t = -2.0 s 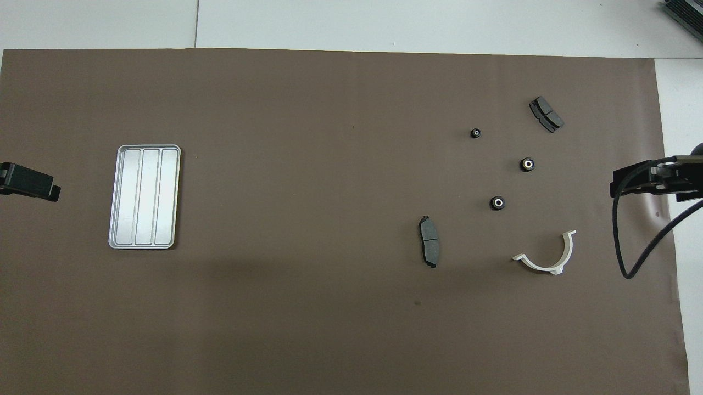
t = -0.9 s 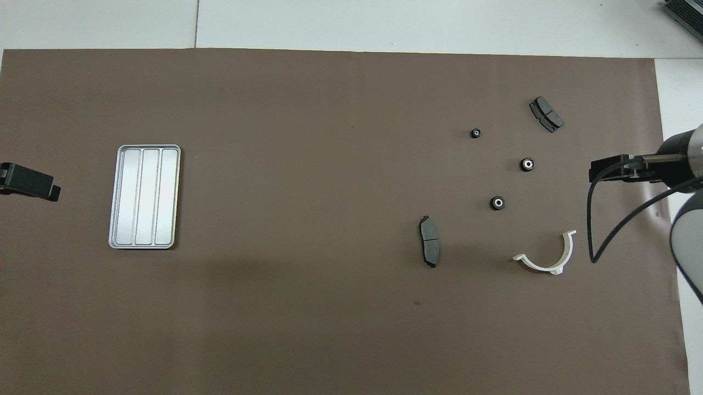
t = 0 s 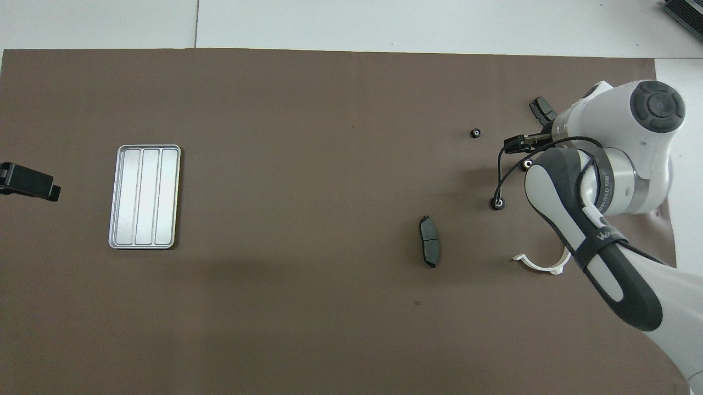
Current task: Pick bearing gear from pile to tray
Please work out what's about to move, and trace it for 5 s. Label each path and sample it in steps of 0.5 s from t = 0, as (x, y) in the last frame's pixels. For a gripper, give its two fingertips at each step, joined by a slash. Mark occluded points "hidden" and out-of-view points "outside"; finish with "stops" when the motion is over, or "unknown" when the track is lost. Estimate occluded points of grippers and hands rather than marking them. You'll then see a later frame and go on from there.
black bearing gear: (527, 165) hidden hidden hidden hidden hidden hidden hidden hidden (330, 188) (330, 188)
robot's left gripper: (51, 193)/outside (51, 193)/outside (51, 193)/outside (51, 193)/outside (51, 193)/outside (51, 193)/outside (51, 193)/outside (53, 194)/outside (82, 177)/(22, 172) (204, 174)/(152, 175) (289, 176)/(245, 181)
robot's right gripper: (547, 149)/(508, 153) (548, 156)/(512, 163) (538, 160)/(514, 164) (533, 160)/(514, 164) (530, 159)/(516, 161) (478, 143)/(464, 141) (375, 171)/(360, 167) (339, 185)/(326, 181) (349, 177)/(318, 170) (413, 150)/(372, 144) (496, 153)/(454, 158)

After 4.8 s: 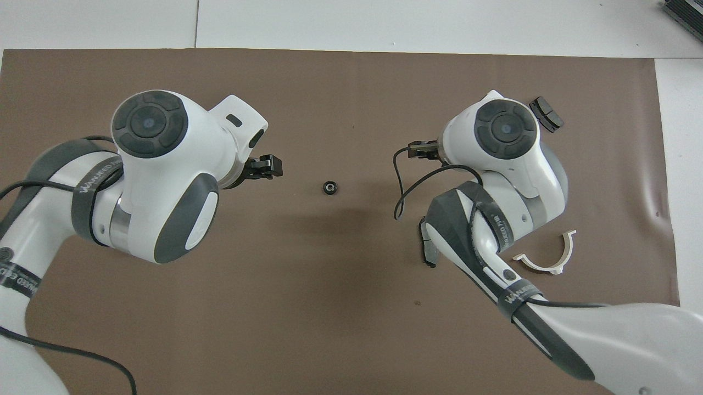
black bearing gear: (330, 188) (330, 188) hidden hidden hidden (283, 167) (231, 179) (163, 198) (134, 209) (132, 215) (133, 216)
robot's left gripper: (266, 172)/(220, 177) (326, 179)/(286, 184) (343, 173)/(308, 177) (342, 185)/(313, 187) (332, 184)/(319, 186) (300, 173)/(286, 177) (216, 175)/(201, 178) (161, 201)/(145, 205) (129, 205)/(114, 208) (132, 211)/(116, 214) (138, 210)/(117, 213)
robot's right gripper: (462, 152)/(420, 152) (516, 168)/(478, 178) (515, 187)/(481, 201) (507, 194)/(484, 204) (503, 196)/(491, 202) (501, 193)/(488, 197) (457, 167)/(442, 167) (379, 170)/(364, 168) (349, 178)/(335, 176) (358, 174)/(324, 171) (412, 139)/(371, 136)

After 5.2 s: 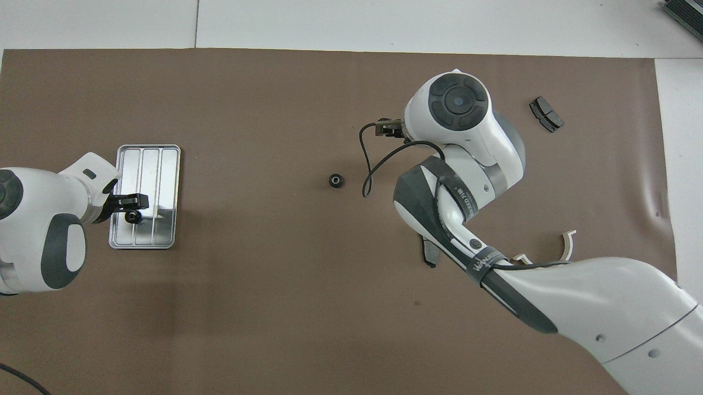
black bearing gear: (336, 181) (336, 181) (336, 181) hidden hidden hidden hidden (253, 155) (162, 161) (158, 165) (157, 166)
robot's left gripper: (140, 202)/(108, 206) (171, 168)/(127, 168) (266, 161)/(223, 160) (337, 172)/(298, 171) (346, 170)/(308, 169) (346, 176)/(318, 177) (328, 166)/(314, 168) (235, 157)/(220, 160) (160, 156)/(145, 158) (164, 157)/(149, 159) (168, 154)/(138, 158)
robot's right gripper: (433, 132)/(392, 131) (489, 120)/(450, 125) (498, 123)/(462, 130) (488, 135)/(461, 141) (484, 134)/(469, 137) (482, 134)/(474, 136) (477, 129)/(468, 130) (418, 145)/(408, 144) (351, 182)/(341, 180) (354, 195)/(336, 193) (414, 149)/(374, 141)

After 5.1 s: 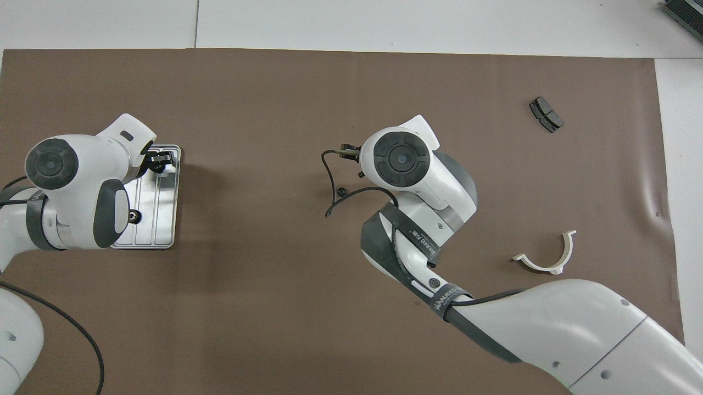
robot's left gripper: (169, 152)/(134, 155) (218, 149)/(175, 147) (304, 167)/(263, 166) (346, 173)/(309, 173) (348, 179)/(316, 179) (353, 187)/(326, 186) (343, 189)/(333, 189) (302, 172)/(292, 174) (201, 176)/(190, 178) (154, 191)/(144, 193) (147, 201)/(137, 203)
robot's right gripper: (428, 141)/(388, 133) (519, 120)/(473, 113) (622, 137)/(570, 129) (697, 181)/(637, 173) (697, 191)/(638, 183) (682, 185)/(622, 179) stops

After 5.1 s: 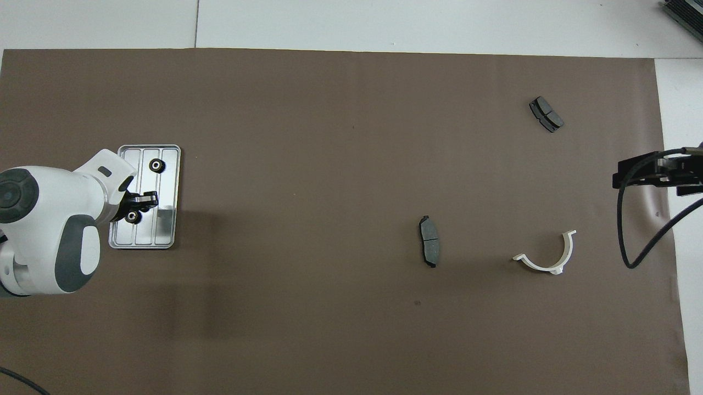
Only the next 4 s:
robot's left gripper: (148, 201)/(137, 203) (155, 206)/(144, 208) (163, 193)/(123, 197) (126, 160)/(74, 160) (84, 153)/(21, 147) (80, 179)/(18, 173) (78, 189)/(16, 184) stops

